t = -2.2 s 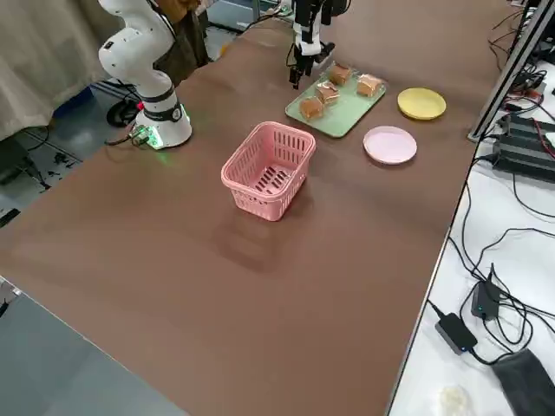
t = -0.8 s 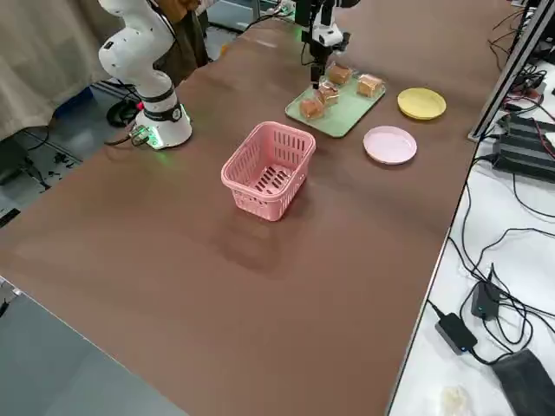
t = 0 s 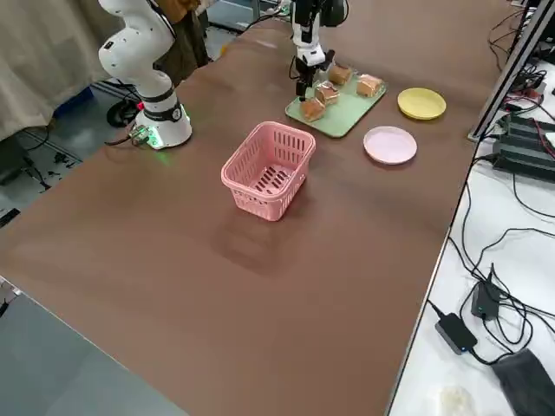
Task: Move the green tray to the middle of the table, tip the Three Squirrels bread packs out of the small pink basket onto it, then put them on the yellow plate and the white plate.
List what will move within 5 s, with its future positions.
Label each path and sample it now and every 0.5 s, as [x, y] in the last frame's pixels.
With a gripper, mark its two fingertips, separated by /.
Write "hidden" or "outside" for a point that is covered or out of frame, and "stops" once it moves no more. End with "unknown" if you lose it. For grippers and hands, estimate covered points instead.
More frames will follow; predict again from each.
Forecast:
wrapped bread pack: [312, 108] [319, 112] [326, 116] stops
wrapped bread pack: [327, 92] [335, 93] [343, 94] [345, 95] [347, 95] [349, 95] [349, 95] [349, 95] [338, 94] [321, 93] [312, 95]
robot's left gripper: [304, 100]/[311, 87] [307, 102]/[313, 89] [322, 107]/[327, 95] [325, 107]/[329, 95] [336, 102]/[339, 90] [341, 92]/[346, 79] [349, 94]/[356, 81] [345, 100]/[353, 86] [346, 101]/[351, 91] [321, 100]/[327, 92] [303, 98]/[310, 90]

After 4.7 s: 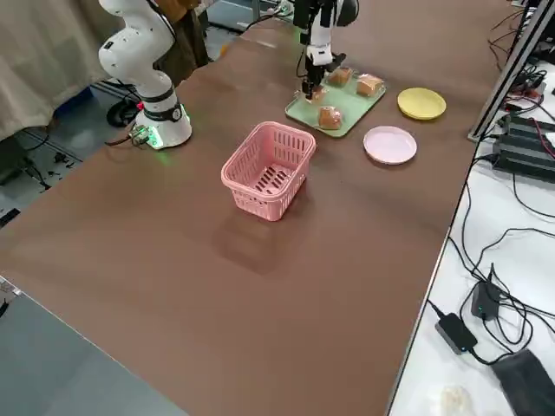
wrapped bread pack: [314, 93] [311, 97] [309, 101] [305, 102] stops
robot's left gripper: [310, 98]/[318, 90] [302, 98]/[310, 91] [305, 102]/[313, 95] [305, 103]/[314, 94] [336, 74]/[344, 64] [398, 22]/[404, 13] outside outside outside [398, 32]/[404, 24] [379, 72]/[384, 62]
robot's right gripper: [305, 43]/[323, 27] [305, 43]/[323, 27] [305, 43]/[323, 27] [305, 43]/[323, 27] [305, 44]/[323, 27] [305, 44]/[323, 28] [312, 42]/[328, 26] [333, 59]/[343, 44] [332, 82]/[341, 68] [324, 99]/[331, 85] [327, 111]/[334, 96]

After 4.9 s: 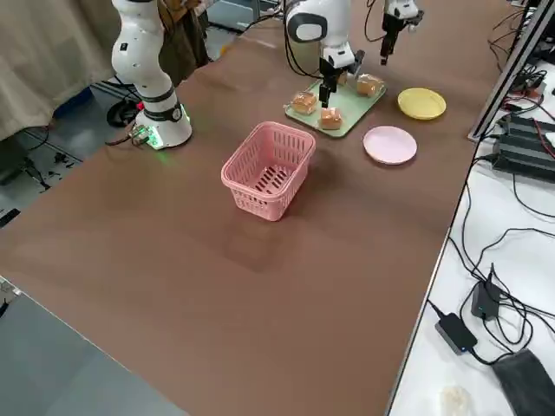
wrapped bread pack: [330, 118] [330, 118] [330, 118] [331, 118] [331, 118] [337, 114] [343, 110] [357, 117] [372, 126] [388, 136] [390, 143]
wrapped bread pack: [369, 85] [369, 86] [370, 86] [372, 86] [374, 85] [398, 83] [422, 82] [427, 87] [427, 94] [427, 101] [428, 104]
robot's left gripper: [383, 65]/[389, 55] [370, 83]/[377, 73] [365, 88]/[372, 77] [363, 92]/[370, 82] [371, 90]/[375, 83] [403, 75]/[406, 69] [425, 84]/[426, 80] [427, 92]/[429, 88] stops
robot's right gripper: [326, 107]/[333, 93] [327, 116]/[334, 102] [327, 120]/[333, 106] [330, 122]/[335, 108] [332, 122]/[337, 108] [333, 124]/[338, 112] [342, 116]/[345, 108] [375, 105]/[379, 97] [397, 129]/[400, 120] [394, 139]/[396, 131] [391, 140]/[396, 127]

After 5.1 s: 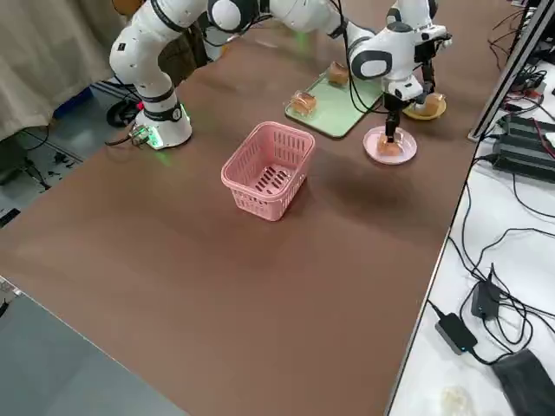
wrapped bread pack: [303, 103] [303, 103] [303, 103] [303, 104] [303, 104] [303, 105] [304, 105] [318, 98] [333, 90] [353, 97] [376, 112]
robot's left gripper: [432, 91]/[433, 86] [419, 78]/[421, 68] [354, 67]/[362, 58] [331, 67]/[341, 57] [337, 77]/[345, 68] [342, 79]/[350, 70] [349, 72]/[358, 61] [339, 79]/[349, 68] [338, 84]/[347, 74] [347, 82]/[353, 74] [393, 64]/[396, 57]
robot's right gripper: [391, 140]/[396, 125] [381, 122]/[386, 108] [336, 102]/[346, 90] [315, 104]/[326, 93] [309, 103]/[319, 92] [303, 104]/[312, 93] [301, 109]/[311, 97] [300, 111]/[307, 101] [315, 103]/[320, 97] [359, 99]/[365, 91] [385, 121]/[390, 113]

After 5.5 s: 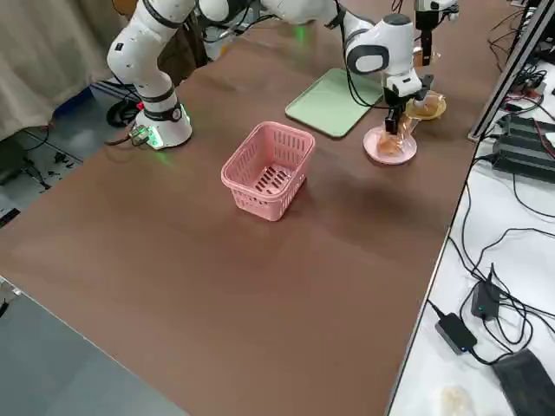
wrapped bread pack: [422, 57] [426, 66] [428, 75] [428, 81] [427, 88] [426, 91] [426, 90] [426, 87] [428, 83] [428, 81] [424, 86]
robot's left gripper: [426, 63]/[425, 57] [437, 70]/[433, 66] [432, 79]/[428, 75] [430, 86]/[426, 81] [429, 91]/[425, 85] [428, 92]/[425, 86] [430, 92]/[426, 86] [435, 89]/[432, 83] [433, 86]/[431, 77] [433, 86]/[430, 77] [429, 91]/[428, 83]
robot's right gripper: [394, 133]/[398, 126] [392, 139]/[395, 132] [389, 144]/[394, 131] [388, 145]/[395, 129] [391, 141]/[398, 125] [392, 135]/[399, 119] [397, 122]/[405, 105] [375, 77]/[389, 60] [320, 60]/[340, 44] [296, 62]/[315, 45] [290, 70]/[306, 52]

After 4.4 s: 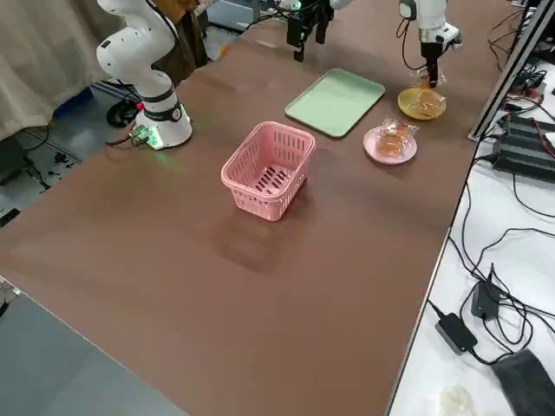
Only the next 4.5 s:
wrapped bread pack: [428, 80] [425, 86] [422, 88] [422, 88] [423, 88] [424, 88] [426, 89] stops
robot's left gripper: [433, 86]/[430, 77] [430, 90]/[428, 82] [428, 94]/[426, 86] [425, 95]/[424, 88] [427, 94]/[426, 86] [429, 93]/[427, 87] stops
robot's right gripper: [299, 60]/[318, 44] [290, 70]/[307, 52] [292, 70]/[307, 50] [293, 69]/[308, 49] stops

